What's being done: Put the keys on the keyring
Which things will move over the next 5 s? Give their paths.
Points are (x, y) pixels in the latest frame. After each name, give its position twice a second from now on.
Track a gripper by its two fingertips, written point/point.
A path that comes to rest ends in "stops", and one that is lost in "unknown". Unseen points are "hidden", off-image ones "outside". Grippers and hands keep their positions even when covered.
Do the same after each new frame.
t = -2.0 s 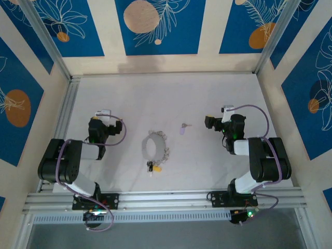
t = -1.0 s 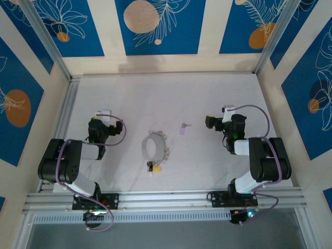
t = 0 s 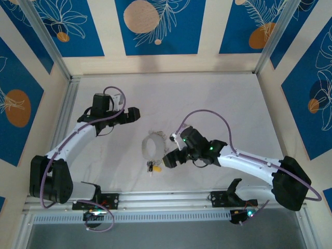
metal keyring holder with yellow tag: (155, 149) (155, 149) (155, 149) (155, 149) (156, 149) (156, 149) (158, 144) (155, 133) (153, 129) (158, 130) (157, 135)
robot's left gripper: (125, 117)/(139, 114) (129, 123)/(142, 119) (128, 121)/(141, 117) (128, 120)/(141, 117) (128, 120)/(141, 116) (128, 120)/(140, 118) (143, 115)/(145, 117) (150, 116)/(151, 118) (154, 117)/(154, 119) (155, 117)/(155, 117) (155, 120)/(155, 120)
robot's right gripper: (165, 160)/(177, 152) (164, 172)/(171, 169) (161, 163)/(166, 162) (161, 162)/(166, 160) (161, 161)/(166, 160) (164, 158)/(164, 158) (162, 133)/(162, 133) (155, 122)/(155, 122) (155, 117)/(155, 117) (155, 116)/(155, 116) (157, 128)/(161, 120)

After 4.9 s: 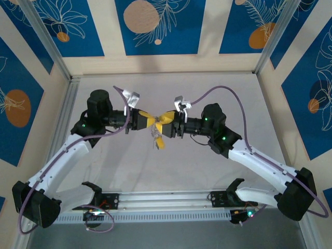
metal keyring holder with yellow tag: (157, 134) (157, 139) (160, 147) (160, 151) (159, 150) (159, 152) (158, 151) (159, 150) (160, 148) (161, 144) (161, 140)
robot's left gripper: (155, 120)/(155, 120) (157, 128)/(157, 128) (157, 135)/(157, 135) (157, 138)/(157, 138) (156, 139)/(156, 139) (157, 139)/(157, 139) (158, 137)/(158, 137) (158, 138)/(158, 138) (159, 135)/(159, 135) (157, 131)/(157, 136) (157, 129)/(157, 133)
robot's right gripper: (156, 125)/(159, 118) (160, 130)/(164, 121) (161, 131)/(163, 126) (161, 137)/(161, 134) (160, 140)/(161, 135) (160, 141)/(162, 134) (159, 142)/(159, 136) (159, 139)/(159, 139) (160, 135)/(160, 135) (161, 131)/(161, 131) (160, 128)/(160, 128)

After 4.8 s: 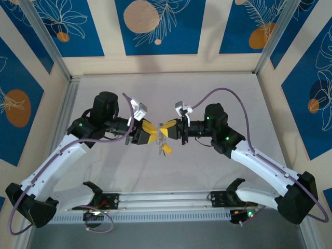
metal keyring holder with yellow tag: (162, 140) (160, 140) (158, 140) (156, 140) (155, 140) (155, 140) (154, 139) (154, 135) (152, 135) (151, 135) (149, 132)
robot's left gripper: (156, 132)/(156, 137) (152, 122)/(152, 125) (152, 121)/(152, 124) (153, 122)/(153, 125) (153, 125)/(153, 125) (153, 128)/(153, 128) (153, 124)/(153, 124) (153, 121)/(153, 121) (152, 120)/(152, 120) (150, 123)/(150, 123) (145, 119)/(145, 119)
robot's right gripper: (161, 129)/(161, 129) (159, 128)/(159, 128) (156, 126)/(156, 126) (155, 125)/(155, 125) (154, 126)/(154, 123) (171, 127)/(173, 119) (164, 122)/(165, 117) (165, 119)/(165, 113) (164, 119)/(164, 109) (168, 100)/(177, 98) (174, 127)/(183, 126)

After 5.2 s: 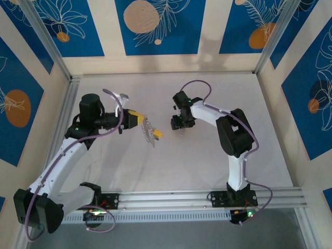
metal keyring holder with yellow tag: (149, 131) (150, 128) (147, 127) (146, 128) (145, 131) stops
key with purple tag: (184, 128) (184, 128) (184, 129) (173, 131) (167, 141) (167, 148) (164, 146) stops
robot's right gripper: (175, 128)/(184, 126) (180, 127)/(183, 126) (181, 126)/(181, 126) (166, 126)/(166, 126) (170, 144)/(170, 144) (166, 145)/(169, 143) (168, 143)/(168, 143) (168, 144)/(171, 142) (167, 145)/(172, 142) (165, 145)/(170, 141) (165, 143)/(168, 140)

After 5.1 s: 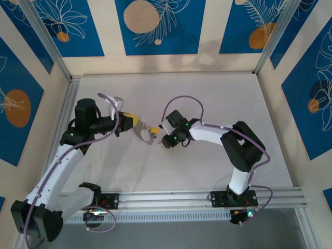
metal keyring holder with yellow tag: (144, 131) (142, 132) (142, 132) (144, 135) (147, 140) (151, 148) (154, 149) (156, 150) (153, 152) stops
key with purple tag: (163, 144) (163, 144) (163, 144) (163, 140) (158, 135) (157, 137) (155, 139) stops
robot's left gripper: (138, 118)/(138, 119) (138, 119)/(138, 119) (138, 119)/(138, 119) (137, 120)/(137, 120) (147, 133)/(147, 133) (149, 135)/(149, 136) (150, 136)/(150, 136) stops
robot's right gripper: (165, 143)/(169, 140) (167, 144)/(169, 142) (168, 143)/(168, 143) (161, 141)/(161, 141) (161, 127)/(161, 127) (158, 135)/(158, 135) (157, 136)/(157, 136) (156, 137)/(156, 137) (158, 137)/(158, 137) (156, 138)/(156, 137) (156, 139)/(156, 138)

